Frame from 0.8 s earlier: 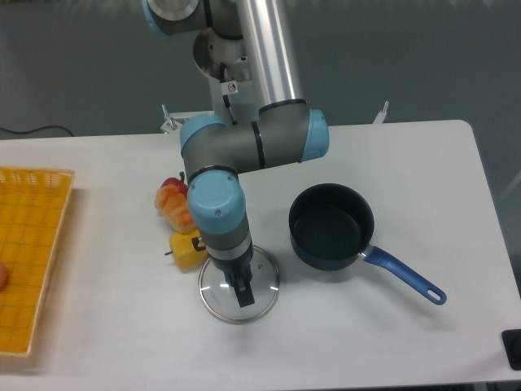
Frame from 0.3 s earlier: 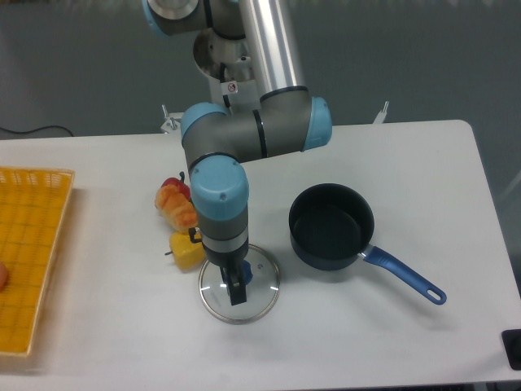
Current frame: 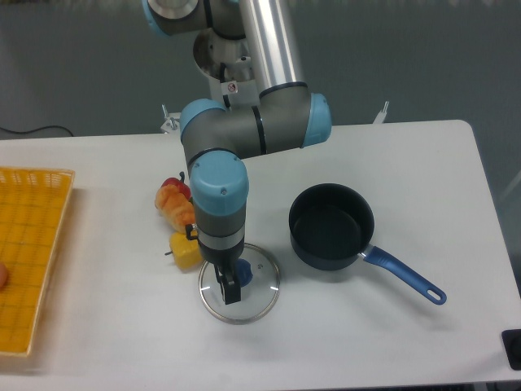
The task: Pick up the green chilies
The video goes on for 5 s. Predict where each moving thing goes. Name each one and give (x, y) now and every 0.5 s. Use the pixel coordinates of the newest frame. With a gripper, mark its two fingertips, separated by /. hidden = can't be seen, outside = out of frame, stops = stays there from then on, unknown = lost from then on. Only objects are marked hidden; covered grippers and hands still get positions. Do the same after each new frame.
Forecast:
gripper: (228, 298)/(216, 256) (236, 297)/(219, 256) (246, 285)/(243, 243) (237, 251)/(242, 210) (227, 229)/(233, 190) (215, 224)/(222, 186) (212, 224)/(220, 186) (210, 226)/(217, 188) (213, 226)/(220, 188) (214, 226)/(221, 188) (216, 223)/(221, 192)

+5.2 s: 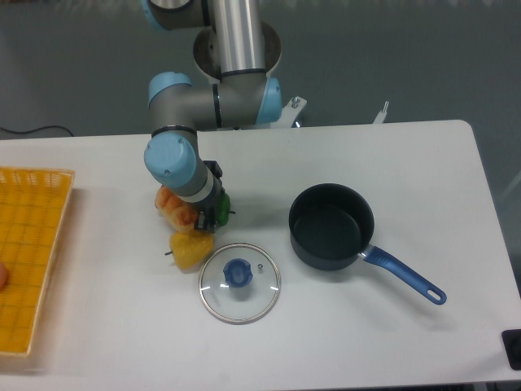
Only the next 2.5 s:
green pepper: (211, 209) (211, 214) (210, 218) (209, 223) stops
orange-brown bread loaf: (177, 209) (173, 210) (157, 223) (128, 251) (117, 257) (107, 263)
gripper: (217, 222)/(220, 194) (217, 226)/(221, 200) (217, 230)/(220, 204) (218, 235)/(221, 210) stops

